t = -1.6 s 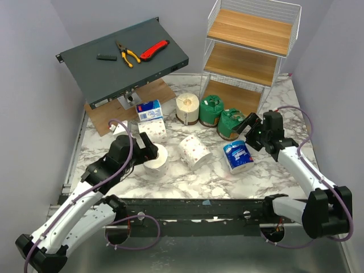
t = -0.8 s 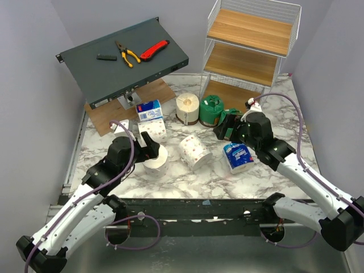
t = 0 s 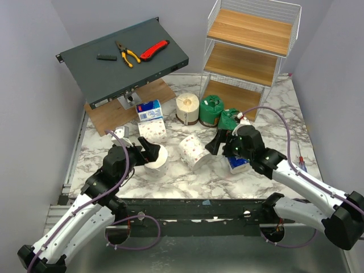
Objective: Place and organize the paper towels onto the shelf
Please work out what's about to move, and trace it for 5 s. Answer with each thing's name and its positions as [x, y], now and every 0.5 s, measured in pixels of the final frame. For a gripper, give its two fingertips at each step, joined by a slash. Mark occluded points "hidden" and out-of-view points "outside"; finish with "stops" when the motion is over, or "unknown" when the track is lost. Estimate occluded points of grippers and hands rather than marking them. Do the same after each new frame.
dotted white paper towel roll: [195, 152] [195, 152] [195, 152] [194, 152] [194, 151] [193, 150] [192, 149] [191, 148] [192, 137] [187, 140] hidden
robot's left gripper: [142, 148]/[159, 146] [149, 148]/[165, 146] [149, 148]/[164, 146] [149, 148]/[163, 146] [149, 149]/[163, 147] [149, 150]/[164, 147] [149, 151]/[164, 148] [149, 151]/[164, 148] [147, 150]/[163, 148] [142, 148]/[159, 144] [142, 147]/[158, 143]
robot's right gripper: [206, 146]/[222, 147] [208, 152]/[218, 159] [201, 156]/[210, 163] [198, 155]/[206, 162] [196, 153]/[203, 160] [198, 147]/[205, 153] [197, 148]/[204, 153] [198, 148]/[201, 150] [200, 143]/[203, 144] [190, 141]/[195, 139] [196, 158]/[200, 155]

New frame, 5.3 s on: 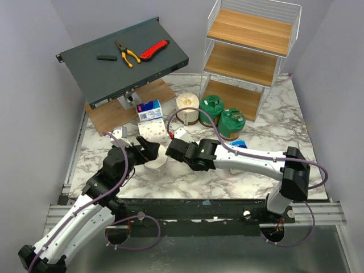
dotted white paper towel roll: hidden hidden hidden hidden hidden [199, 160] [199, 160] [199, 160] [207, 141] [216, 117] [224, 94]
robot's left gripper: [142, 147]/[159, 144] [142, 147]/[159, 144] [142, 148]/[159, 144] [143, 148]/[159, 144] [148, 148]/[164, 145] [149, 150]/[165, 146] [151, 149]/[167, 145] [151, 149]/[168, 145] [150, 149]/[167, 145] stops
robot's right gripper: [195, 160]/[199, 157] [191, 165]/[200, 157] [187, 160]/[204, 150] [224, 128]/[242, 132] [221, 118]/[237, 122] [203, 133]/[217, 132] [200, 149]/[213, 146] [200, 154]/[211, 151] [203, 155]/[208, 153] [209, 133]/[215, 132] [235, 87]/[241, 89]

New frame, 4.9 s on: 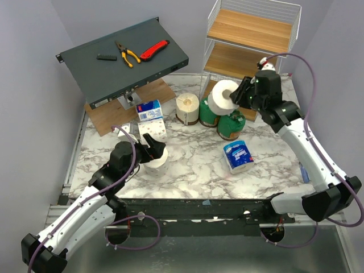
dotted white paper towel roll: [224, 97] [226, 80] [227, 69] [228, 66] [227, 56] [234, 39] [237, 23] [235, 19] stops
robot's left gripper: [148, 147]/[164, 143] [150, 141]/[166, 137] [155, 134]/[170, 131] [155, 136]/[170, 132] [156, 137]/[172, 133] [157, 137]/[172, 133] [157, 137]/[173, 133] [158, 136]/[174, 132] stops
robot's right gripper: [231, 96]/[237, 97] [234, 75]/[240, 77] [237, 65]/[242, 67] [235, 66]/[241, 68] [236, 54]/[241, 56] [245, 39]/[250, 41] [247, 24]/[253, 27] [245, 19]/[251, 22] [248, 16]/[255, 21] [245, 14]/[255, 21] [243, 11]/[259, 21]

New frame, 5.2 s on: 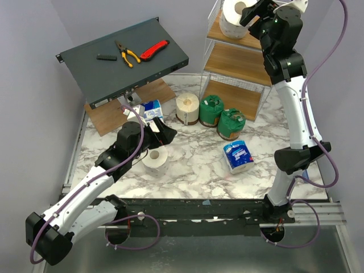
white paper towel roll: [155, 160] [155, 160] [155, 160] [155, 160] [155, 160] [155, 160] [155, 160] [156, 160] [159, 159] [169, 157] [189, 151]
robot's left gripper: [160, 135]/[176, 131] [160, 134]/[176, 130] [160, 134]/[176, 130] [159, 134]/[175, 130] [149, 135]/[166, 130] [137, 151]/[154, 144] [138, 160]/[152, 154] [142, 160]/[154, 155] [147, 158]/[153, 156] [160, 153]/[166, 151] [183, 143]/[189, 142]
robot's right gripper: [245, 10]/[260, 20] [246, 8]/[263, 20] [244, 8]/[262, 20] [229, 33]/[247, 38] [214, 85]/[231, 85] [205, 133]/[222, 132] [199, 153]/[214, 151] [200, 155]/[214, 152] [200, 155]/[215, 152] [205, 145]/[222, 145] [211, 140]/[228, 141]

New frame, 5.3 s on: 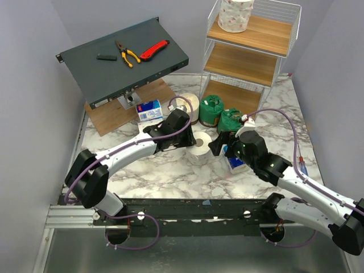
white paper towel roll: [199, 148] [200, 148] [201, 148] [201, 148] [201, 148] [201, 148] [201, 148] [201, 131] [217, 87] [243, 48] [262, 29]
robot's left gripper: [190, 143]/[195, 142] [188, 142]/[202, 140] [167, 138]/[183, 136] [147, 154]/[160, 152] [146, 156]/[160, 154] [148, 156]/[161, 154] [149, 156]/[162, 154] [148, 153]/[161, 151] [146, 136]/[160, 135] [152, 134]/[166, 133] [154, 134]/[168, 133]
robot's right gripper: [210, 144]/[227, 143] [209, 142]/[227, 140] [201, 138]/[216, 133] [187, 145]/[199, 135] [189, 149]/[199, 140] [191, 153]/[200, 145] [193, 151]/[198, 146] [195, 141]/[200, 138] [213, 81]/[220, 78] [231, 46]/[239, 45] [254, 18]/[262, 19]

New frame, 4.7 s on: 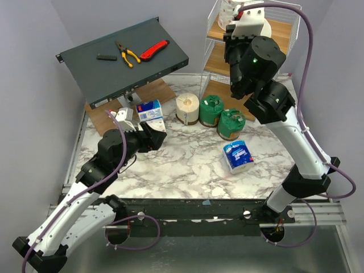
white paper towel roll: [254, 35] [270, 24] [260, 23] [260, 25] [262, 26] [263, 27] [264, 26] [263, 26] stops
robot's left gripper: [152, 134]/[165, 133] [159, 133]/[172, 132] [163, 131]/[176, 130] [164, 131]/[177, 130] [166, 132]/[178, 131] [166, 132]/[179, 130] [168, 128]/[180, 126] [169, 124]/[182, 123] stops
robot's right gripper: [235, 33]/[243, 32] [263, 17]/[270, 19] [257, 18]/[264, 19] [256, 20]/[263, 21] [259, 20]/[265, 22] [258, 21]/[267, 23] [254, 19]/[270, 22] [254, 12]/[271, 16] [252, 10]/[272, 16] [255, 1]/[277, 8] outside/[276, 7]

